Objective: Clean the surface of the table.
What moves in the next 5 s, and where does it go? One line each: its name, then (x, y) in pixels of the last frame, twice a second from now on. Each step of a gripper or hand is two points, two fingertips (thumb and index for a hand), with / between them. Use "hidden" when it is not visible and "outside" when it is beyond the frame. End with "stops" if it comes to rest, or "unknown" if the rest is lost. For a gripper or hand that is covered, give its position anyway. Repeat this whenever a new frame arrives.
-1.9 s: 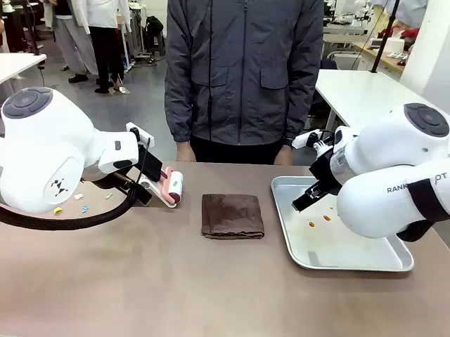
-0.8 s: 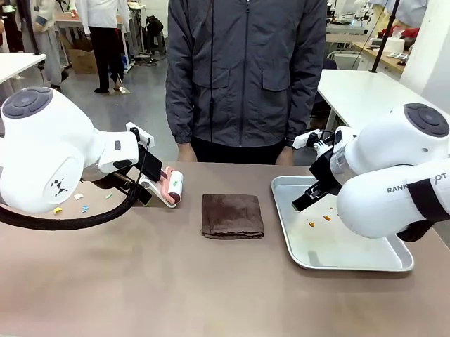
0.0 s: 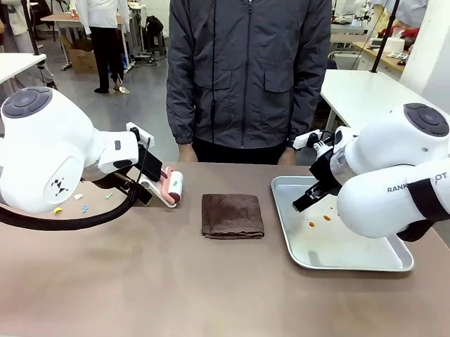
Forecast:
robot's left gripper: (147, 203)/(123, 187) (148, 209)/(125, 200) (93, 174)/(90, 189) (13, 152)/(29, 183) outside/(9, 188) outside/(5, 186) outside/(9, 182) (48, 109)/(48, 143) (98, 116)/(75, 140) (136, 135)/(106, 151) (139, 147)/(110, 162)
robot's right gripper: (317, 191)/(295, 206) (325, 209)/(300, 211) (346, 208)/(341, 183) (397, 216)/(402, 182) (422, 214)/(431, 179) (423, 214)/(431, 180) (421, 210)/(427, 176) (375, 177)/(367, 150) (304, 184)/(280, 164) (267, 209)/(238, 197) (267, 212)/(238, 202)

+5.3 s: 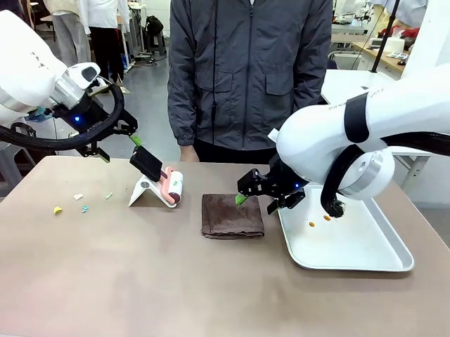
pink lint roller with black handle: (160, 176) (160, 176) (160, 176) (160, 176) (160, 176) (160, 176) (160, 176) (160, 176) (161, 175) (164, 168) (146, 158)
robot's left gripper: (140, 145)/(111, 160) (142, 147)/(114, 161) (152, 149)/(126, 163) (155, 151)/(131, 165) (155, 154)/(131, 167) (156, 155)/(132, 168) (148, 164)/(146, 166) (151, 162)/(143, 167) (151, 162)/(145, 165) (154, 156)/(149, 159) (144, 146)/(140, 151)
robot's right gripper: (267, 212)/(238, 201) (265, 212)/(236, 202) (256, 208)/(228, 199) (262, 210)/(234, 202) (262, 211)/(233, 204) (263, 213)/(234, 207) (250, 217)/(245, 216) (247, 214)/(245, 213) (246, 213)/(244, 213) (240, 207)/(238, 207) (231, 187)/(229, 185)

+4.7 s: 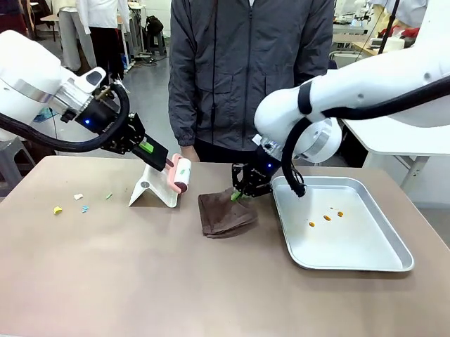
pink lint roller with black handle: (166, 164) (133, 155) (86, 162) (31, 181) (5, 191) (2, 194) stops
brown cloth: (228, 213) (236, 206) (274, 202) (331, 200) (363, 202) (367, 206) stops
hand on the left: (198, 171)/(193, 179) (198, 170)/(192, 179) (197, 169)/(191, 178) (196, 169)/(190, 177) (195, 168)/(189, 177) (195, 168)/(189, 177) (196, 168)/(190, 177) (196, 153)/(191, 162) (185, 103)/(177, 114) (137, 159)/(107, 169) (133, 160)/(103, 168)
robot's left gripper: (152, 152)/(148, 156) (124, 139)/(122, 146) (48, 156)/(50, 164) outside outside outside stops
robot's right gripper: (235, 201)/(233, 200) (235, 181)/(234, 179) (266, 188)/(266, 185) (344, 173)/(345, 170) (376, 190)/(377, 188) stops

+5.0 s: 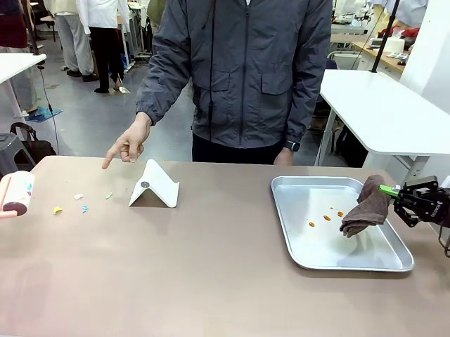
pink lint roller with black handle: (1, 194) (5, 197) (15, 200) (25, 203) (39, 201) (53, 197) (68, 194) (79, 191) (70, 194) (30, 203) (1, 216)
yellow paper scrap: (58, 210) (58, 210) (58, 210) (58, 210) hidden hidden (100, 193) hidden hidden hidden hidden
blue paper scrap: (84, 209) (84, 209) (84, 209) (84, 209) (84, 209) hidden hidden hidden hidden hidden (22, 210)
hand on the left: (133, 160)/(103, 168) (133, 161)/(104, 170) (132, 161)/(105, 170) (136, 158)/(113, 165) (154, 148)/(147, 153) (164, 159)/(158, 166) outside outside (180, 167)/(175, 176) (191, 167)/(185, 176) (198, 168)/(191, 177)
robot's left gripper: outside outside outside outside (11, 199)/(9, 206) (29, 194)/(28, 200) (46, 191)/(44, 197) (67, 187)/(65, 193) (61, 186)/(59, 192) outside outside

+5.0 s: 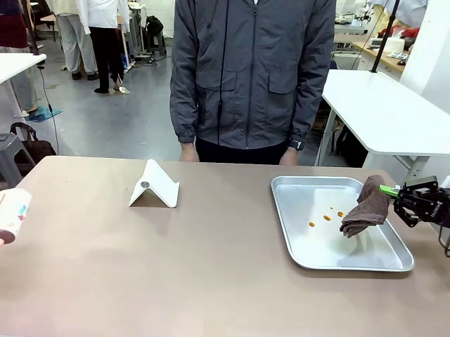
brown cloth: (367, 206) (367, 206) (367, 206) (367, 207) (368, 209) (385, 201) (361, 207) (352, 210) (345, 211) (336, 212) (322, 217)
robot's right gripper: (378, 191)/(379, 189) (377, 191)/(378, 189) (377, 191)/(378, 189) (377, 191)/(378, 189) (378, 193)/(379, 191) (390, 185)/(390, 183) (368, 194)/(368, 192) (356, 201)/(355, 200) (341, 207)/(340, 206) (332, 208)/(331, 207) (316, 212)/(315, 212)

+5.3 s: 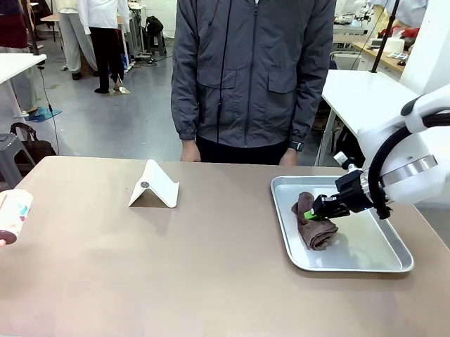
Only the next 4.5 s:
brown cloth: (314, 221) (323, 219) (332, 217) (339, 215) (340, 210) (354, 206) (368, 209) stops
robot's right gripper: (307, 218)/(305, 217) (306, 220)/(304, 220) (325, 215)/(324, 214) (341, 212)/(340, 211) (339, 198)/(339, 196) (360, 194)/(361, 192) (375, 191)/(376, 188) (371, 195)/(372, 193) stops

